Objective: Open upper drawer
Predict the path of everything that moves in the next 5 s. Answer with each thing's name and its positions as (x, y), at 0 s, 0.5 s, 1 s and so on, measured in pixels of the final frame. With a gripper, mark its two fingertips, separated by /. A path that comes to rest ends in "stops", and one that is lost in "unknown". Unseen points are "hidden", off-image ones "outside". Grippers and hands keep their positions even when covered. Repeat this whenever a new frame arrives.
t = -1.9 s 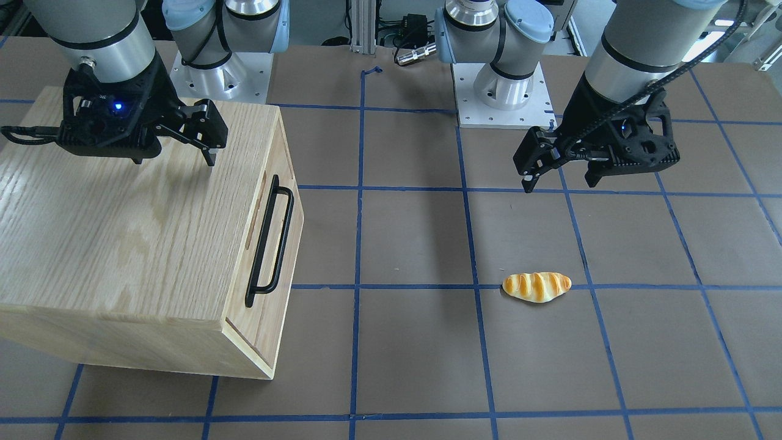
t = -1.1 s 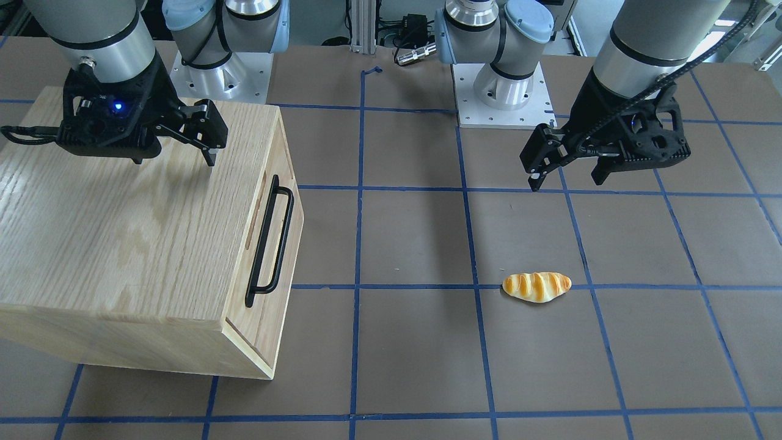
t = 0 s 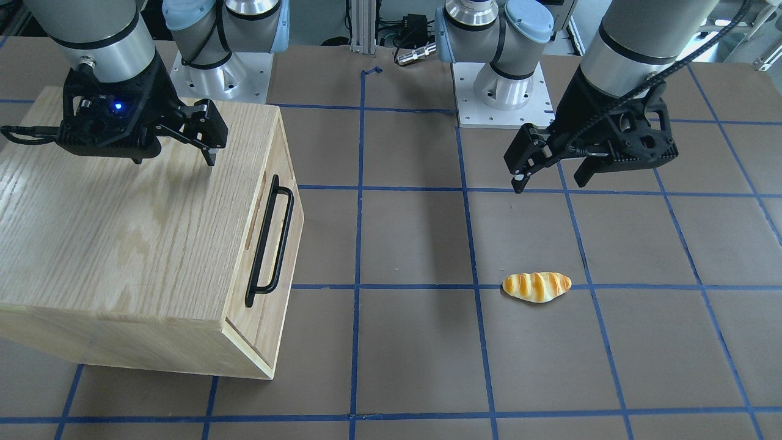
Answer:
robot's left gripper: (575, 179)/(518, 186) (520, 183)/(461, 189) (483, 201)/(423, 203) (434, 217)/(374, 215) (394, 227)/(335, 222) (362, 228)/(304, 223) (342, 229)/(284, 223) (337, 231)/(280, 225) (335, 233)/(279, 227) (338, 235)/(282, 231) (347, 241)/(292, 237)

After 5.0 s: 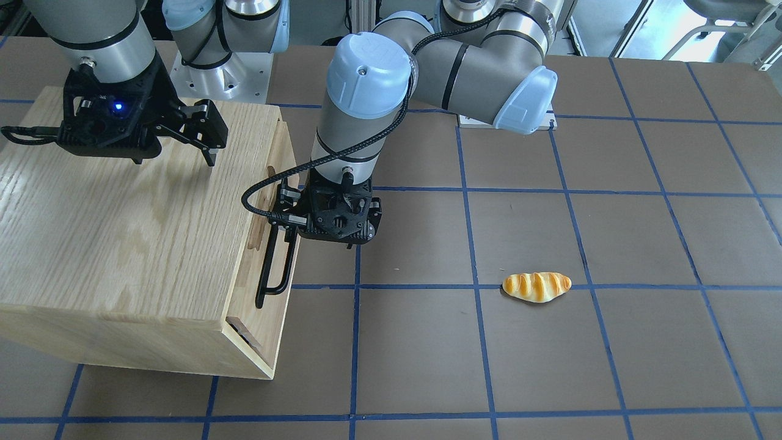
wooden upper drawer with black handle: (264, 232) (265, 233) (268, 234) (271, 235) (277, 237) (284, 238) (291, 239) (299, 240) (305, 241) (309, 242) (312, 242)
robot's left gripper: (348, 241)/(292, 237) (352, 243)/(296, 239) (355, 244)/(299, 241) (362, 247)/(306, 244) (379, 252)/(323, 251) (390, 255)/(335, 255) (404, 256)/(349, 258) (418, 259)/(363, 263) (432, 258)/(376, 262) (443, 261)/(386, 264) (447, 256)/(390, 258)

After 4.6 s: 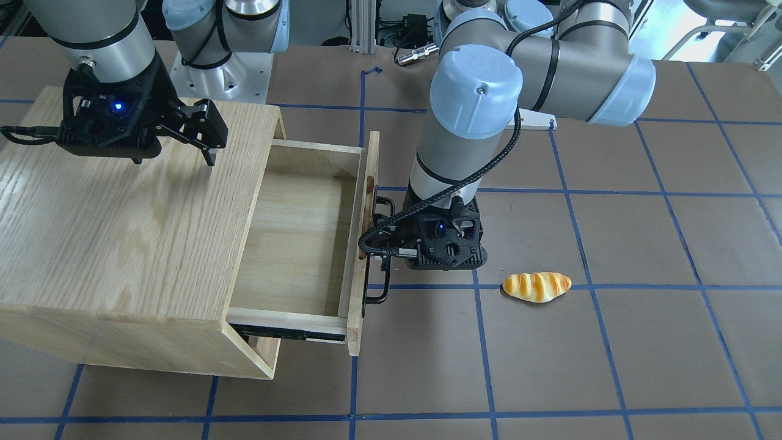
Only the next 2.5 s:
robot's left gripper: (444, 261)/(387, 264) (449, 250)/(391, 252) (483, 222)/(424, 226) (567, 195)/(509, 201) (600, 184)/(540, 195) (591, 182)/(532, 191)

